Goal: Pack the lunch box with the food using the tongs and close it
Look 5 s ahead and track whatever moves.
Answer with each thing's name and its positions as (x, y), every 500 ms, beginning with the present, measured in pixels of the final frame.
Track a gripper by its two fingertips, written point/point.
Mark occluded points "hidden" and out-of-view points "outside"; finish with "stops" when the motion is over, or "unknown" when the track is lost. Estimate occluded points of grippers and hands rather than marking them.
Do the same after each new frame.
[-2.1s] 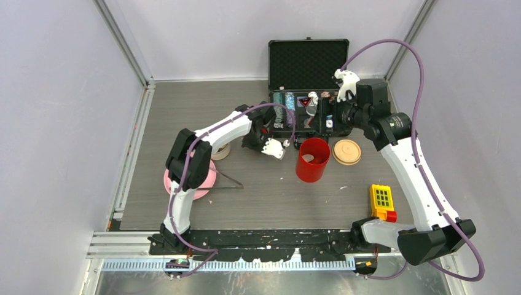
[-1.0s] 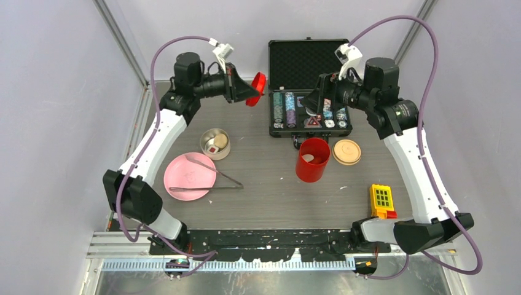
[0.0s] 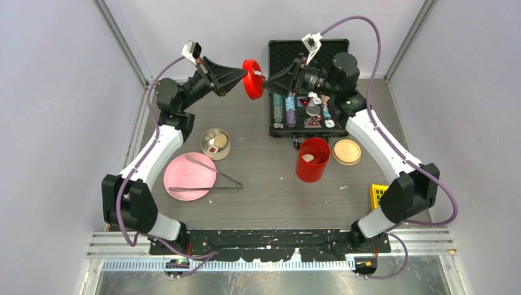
red lid with metal handle: (253, 79) (254, 83) (263, 94) (301, 116) (321, 142) (319, 146) (316, 149) (315, 148) (315, 151) (310, 151) (295, 147)
red cylindrical container: (313, 160) (313, 160) (313, 160) (313, 160) (313, 160) (313, 160) (313, 160) (313, 160) (313, 161) (308, 160) (294, 157)
robot's left gripper: (247, 71)/(247, 70) (250, 73)/(249, 73) (248, 82)/(244, 71) (225, 97)/(239, 94) (213, 120)/(234, 127) (209, 123)/(230, 132) stops
robot's right gripper: (263, 85)/(268, 80) (260, 83)/(262, 81) (266, 91)/(266, 91) (307, 110)/(308, 110) (323, 137)/(323, 137) (319, 138)/(320, 137) (315, 145)/(316, 145) (316, 143)/(316, 143) (316, 147)/(316, 146) (313, 149)/(314, 149) (295, 145)/(295, 145)

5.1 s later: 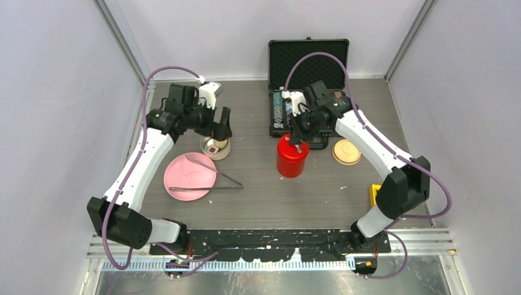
round tan lid: (347, 152) (347, 152) (347, 152) (347, 152) (347, 152) (350, 150) (345, 120) (292, 105) (265, 108) (259, 113) (256, 115)
robot's left gripper: (211, 125)/(231, 134) (211, 125)/(231, 134) (209, 124)/(230, 132) (209, 129)/(230, 138) (210, 130)/(230, 139) (212, 131)/(231, 140) (216, 127)/(235, 137) (232, 118)/(244, 124) (244, 114)/(246, 113) stops
robot's right gripper: (292, 144)/(293, 143) (302, 126)/(315, 120) (356, 141)/(368, 141) (358, 152)/(364, 152) (358, 155)/(361, 155) (368, 154)/(368, 154) (362, 121)/(362, 121) (302, 99)/(302, 99) (277, 108)/(277, 108) (272, 111)/(272, 111) (269, 112)/(272, 112)

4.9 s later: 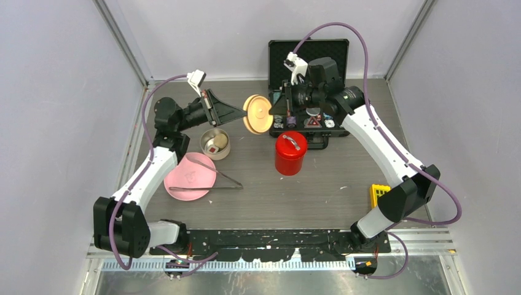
round tan lid: (258, 114) (252, 118) (221, 121) (218, 128) (217, 135) (216, 139) hidden hidden (214, 139) stops
robot's left gripper: (246, 111)/(246, 111) (243, 116)/(243, 116) (219, 124)/(219, 124) (215, 139)/(215, 140) (216, 140)/(217, 140) (220, 143)/(220, 144) (221, 142)/(221, 143) (220, 145)/(224, 151) (220, 136)/(228, 147) (215, 130)/(220, 135) (215, 136)/(223, 144)
robot's right gripper: (271, 112)/(271, 112) (268, 114)/(281, 110) (284, 120)/(300, 113) (299, 120)/(316, 113) stops

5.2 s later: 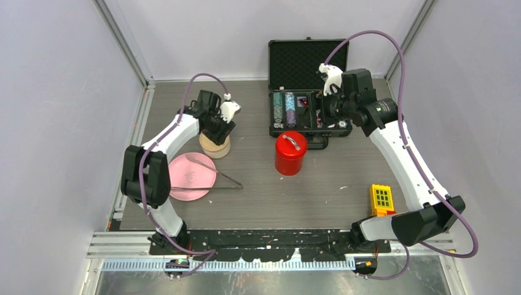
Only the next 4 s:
round tan lid: (214, 139) (214, 139) (214, 139) (214, 139) (214, 139) (220, 141) (233, 149) (241, 152) (246, 152)
round steel food bowl: (215, 144) (215, 144) (215, 144) (215, 144) (215, 144) (220, 146) (234, 154) (242, 157) (247, 157)
robot's left gripper: (215, 135)/(224, 142) (215, 134)/(224, 141) (215, 134)/(224, 141) (188, 119)/(201, 128) (195, 132)/(205, 136) (206, 139)/(214, 142) (222, 148)/(229, 152) (232, 149)/(240, 151) (230, 144)/(244, 148)
robot's right gripper: (302, 121)/(318, 116) (302, 121)/(318, 116) (302, 123)/(319, 117) (309, 150)/(324, 142) (306, 165)/(320, 156) (297, 165)/(311, 156) (290, 163)/(303, 154) (289, 163)/(302, 152) (293, 160)/(306, 148)

